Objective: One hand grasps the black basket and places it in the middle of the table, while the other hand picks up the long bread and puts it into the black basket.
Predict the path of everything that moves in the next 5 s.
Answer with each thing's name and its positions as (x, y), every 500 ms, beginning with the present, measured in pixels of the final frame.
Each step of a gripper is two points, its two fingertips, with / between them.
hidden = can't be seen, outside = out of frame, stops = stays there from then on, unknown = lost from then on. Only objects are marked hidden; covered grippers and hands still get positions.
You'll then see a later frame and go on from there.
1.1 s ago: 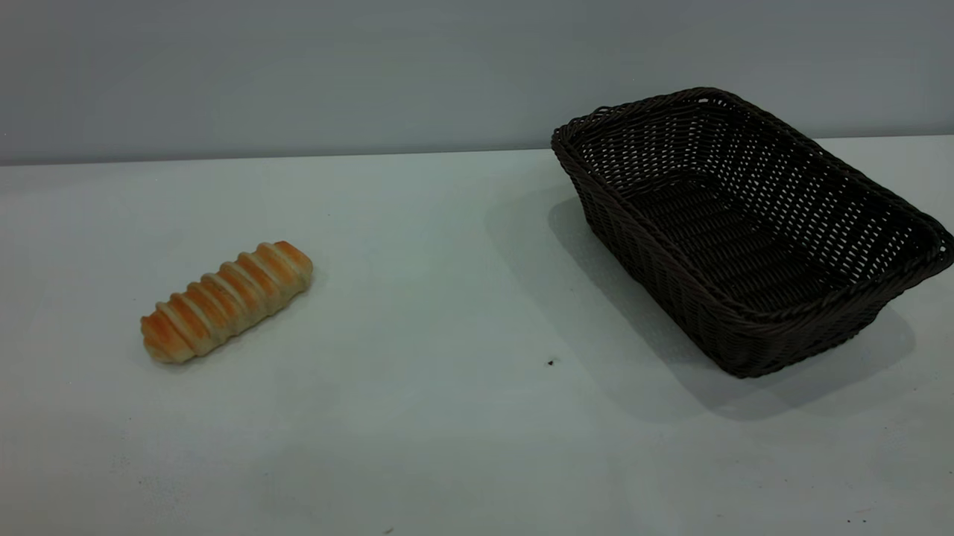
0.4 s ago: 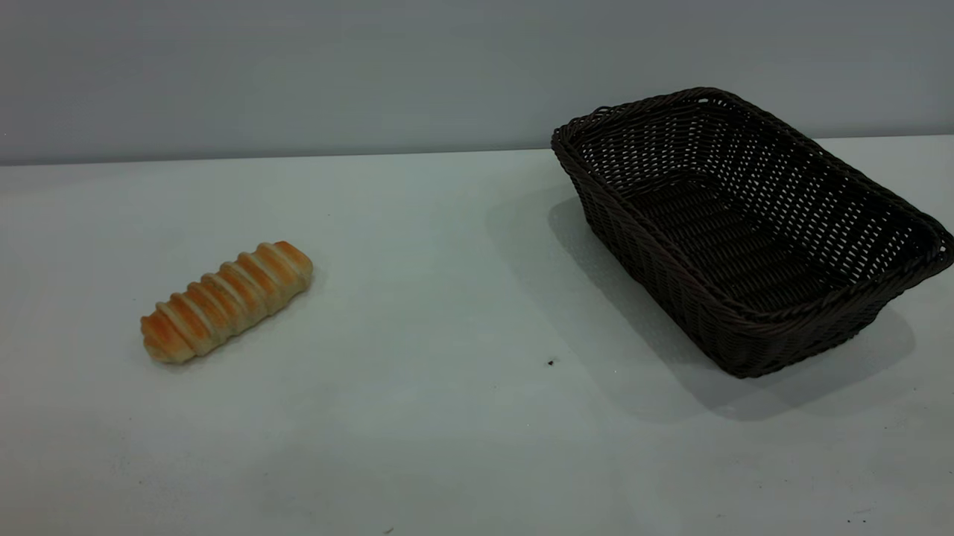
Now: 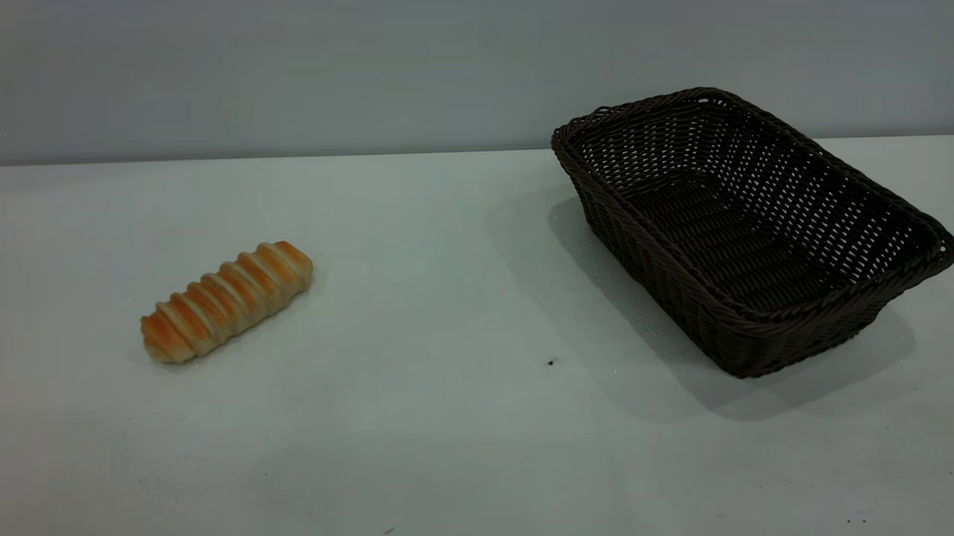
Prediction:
black wicker basket: (748, 231) (748, 231) (748, 231) (748, 231) (748, 231) (662, 242) (525, 271) (564, 268) (572, 268) stops
long ridged bread: (227, 301) (227, 301) (227, 301) (227, 301) (227, 301) (227, 301) (227, 301) (227, 301) (227, 301) (227, 301) (225, 277)
robot's left gripper: outside outside outside outside outside outside outside outside (91, 239)/(157, 248) (177, 265)/(232, 273) (214, 299)/(233, 303)
robot's right gripper: outside outside outside (814, 249)/(885, 305) (801, 290)/(851, 340) (789, 273)/(799, 279) (673, 257)/(681, 259) (707, 269)/(721, 271) (782, 98)/(858, 85) outside outside

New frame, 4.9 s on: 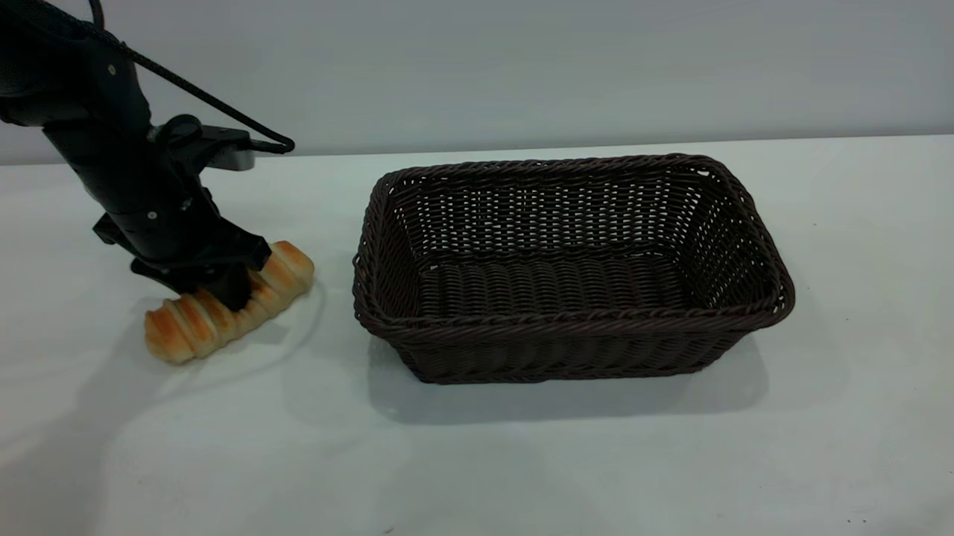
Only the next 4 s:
long ridged bread: (230, 302) (211, 147) (426, 177) (526, 310) stops
robot's left gripper: (207, 301)/(240, 308) (198, 137)/(207, 140) (463, 158)/(476, 162) (466, 192)/(535, 223) outside outside outside outside outside

